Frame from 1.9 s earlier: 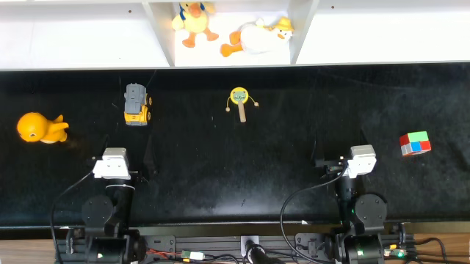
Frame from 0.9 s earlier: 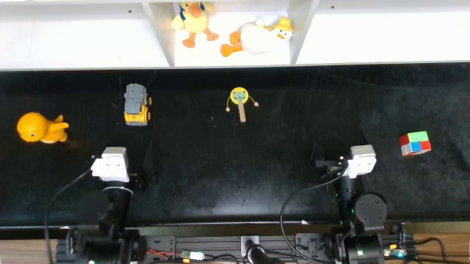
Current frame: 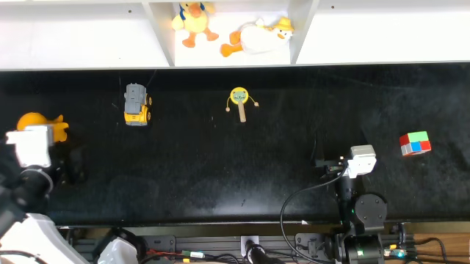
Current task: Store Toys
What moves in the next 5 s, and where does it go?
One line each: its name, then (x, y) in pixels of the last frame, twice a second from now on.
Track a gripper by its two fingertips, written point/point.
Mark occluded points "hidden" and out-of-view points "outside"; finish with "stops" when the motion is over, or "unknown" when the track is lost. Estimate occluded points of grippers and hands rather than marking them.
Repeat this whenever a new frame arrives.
orange rubber dinosaur toy: (42, 128) (42, 128) (42, 128) (41, 129) (40, 129) (40, 129) (39, 107) (32, 67) (40, 51) (43, 45) (42, 43)
robot's left gripper: (46, 147)/(87, 146) (16, 157)/(59, 154) (14, 145)/(50, 143) (9, 133)/(46, 130) (22, 129)/(47, 127) (33, 131)/(35, 130) (32, 108)/(34, 107) (22, 67)/(25, 66) (33, 49)/(35, 48) (34, 45)/(37, 44) (33, 42)/(35, 41)

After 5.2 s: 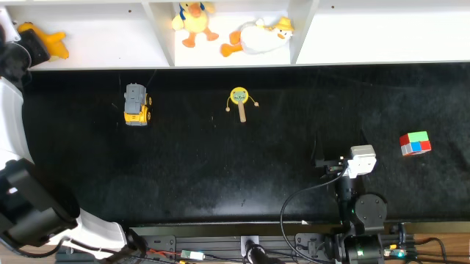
robot's left gripper: (33, 41)/(35, 40) (39, 35)/(41, 34) (28, 37)/(49, 28) (22, 39)/(56, 25) (31, 49)/(66, 35) (23, 65)/(63, 54) (78, 118)/(117, 109) (114, 127)/(149, 119) (114, 115)/(149, 113) (116, 109)/(149, 109) (124, 107)/(143, 107)

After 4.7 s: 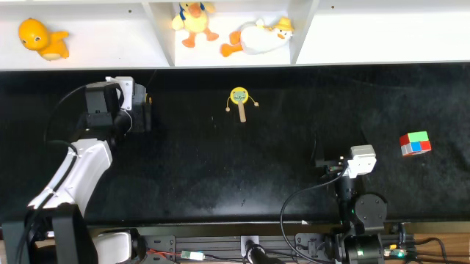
grey and yellow toy truck: (137, 105) (132, 99) (127, 93) (123, 82) (125, 50) (128, 38) stops
robot's left gripper: (119, 108)/(148, 108) (124, 105)/(142, 105) (113, 100)/(132, 100) (112, 89)/(131, 89) (114, 46)/(132, 46) (116, 40)/(135, 40) (108, 43)/(144, 44) (105, 94)/(143, 95) (106, 118)/(148, 122) (115, 133)/(154, 138) (119, 133)/(158, 139)

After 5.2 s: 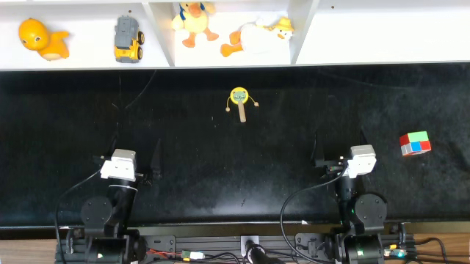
yellow rattle drum with wooden handle: (240, 101) (240, 101) (240, 101) hidden hidden hidden hidden hidden hidden hidden (339, 97)
robot's right gripper: (319, 133)/(360, 129) (322, 132)/(364, 130) (311, 133)/(352, 132) (282, 132)/(322, 127) (238, 124)/(274, 116) (228, 116)/(261, 110) (227, 115)/(260, 110) (235, 114)/(248, 112) (241, 116)/(244, 116) (277, 126)/(281, 126) (341, 112)/(345, 111)

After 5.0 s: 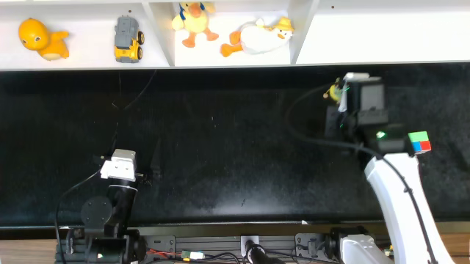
yellow rattle drum with wooden handle: (339, 97) (339, 46) (322, 36) (318, 34) stops
robot's right gripper: (341, 112)/(345, 111) (341, 63)/(345, 62) (325, 52)/(329, 51) (310, 53)/(334, 46) (312, 77)/(348, 66) (327, 138)/(366, 127) (358, 136)/(399, 130) (423, 169)/(467, 165) (411, 157)/(448, 158) (403, 147)/(438, 146) (399, 146)/(427, 144)

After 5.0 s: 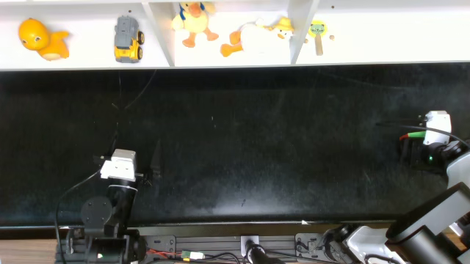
multicoloured puzzle cube: (415, 143) (417, 125) (418, 108) (426, 61) (411, 40) (405, 37) stops
robot's right gripper: (399, 146)/(427, 144) (405, 145)/(422, 145) (405, 119)/(423, 117) (417, 58)/(438, 54) (400, 39)/(422, 36) (385, 43)/(422, 41) (364, 84)/(403, 82) (314, 124)/(352, 121) (316, 137)/(353, 135) (321, 132)/(362, 130) (328, 131)/(368, 131)

